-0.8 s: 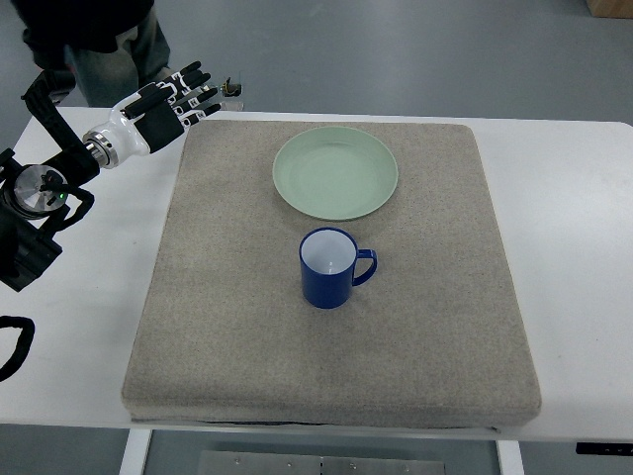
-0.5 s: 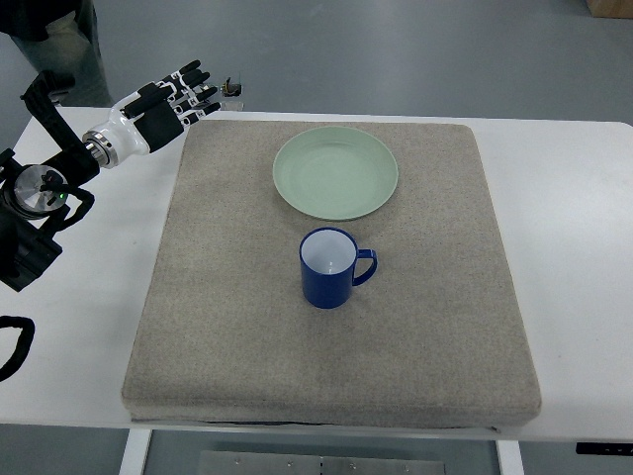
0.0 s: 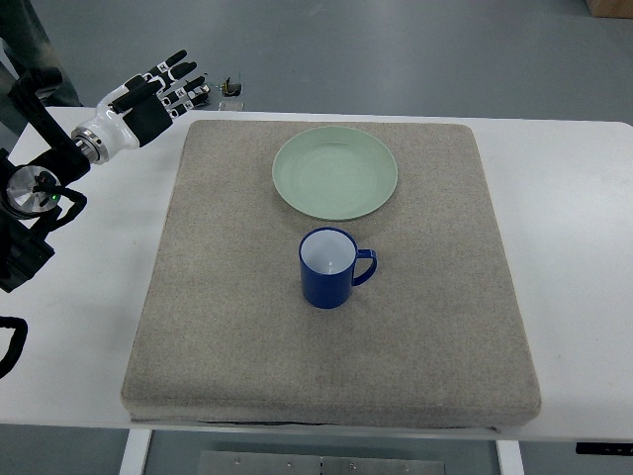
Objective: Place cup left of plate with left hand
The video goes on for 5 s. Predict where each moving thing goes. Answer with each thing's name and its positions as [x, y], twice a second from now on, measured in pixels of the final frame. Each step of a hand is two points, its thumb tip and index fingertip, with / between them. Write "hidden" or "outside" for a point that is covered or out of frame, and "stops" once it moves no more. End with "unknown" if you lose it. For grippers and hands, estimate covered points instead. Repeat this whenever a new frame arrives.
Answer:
blue mug: [331, 267] [331, 267] [331, 267] [331, 267] [331, 267] [331, 267] [331, 269] [330, 270] [304, 218] [259, 171] [209, 160]
left robot hand: [161, 84]/[186, 52] [215, 105]/[217, 59] [262, 192]/[276, 129] [304, 268]/[328, 191] [318, 292]/[345, 214] [326, 295]/[353, 220] [330, 291]/[356, 231] [331, 288]/[355, 237] [306, 234]/[325, 182] [266, 183]/[273, 134] [220, 165]/[212, 126]

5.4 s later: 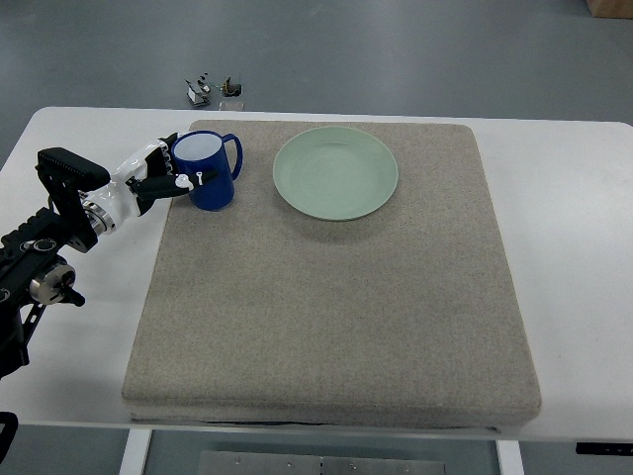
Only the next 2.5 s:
left robot hand: [217, 174]/[209, 135] [219, 177]/[202, 119] [182, 138]/[160, 84] [177, 109]/[165, 67] [173, 80]/[171, 50] [169, 56]/[175, 36]

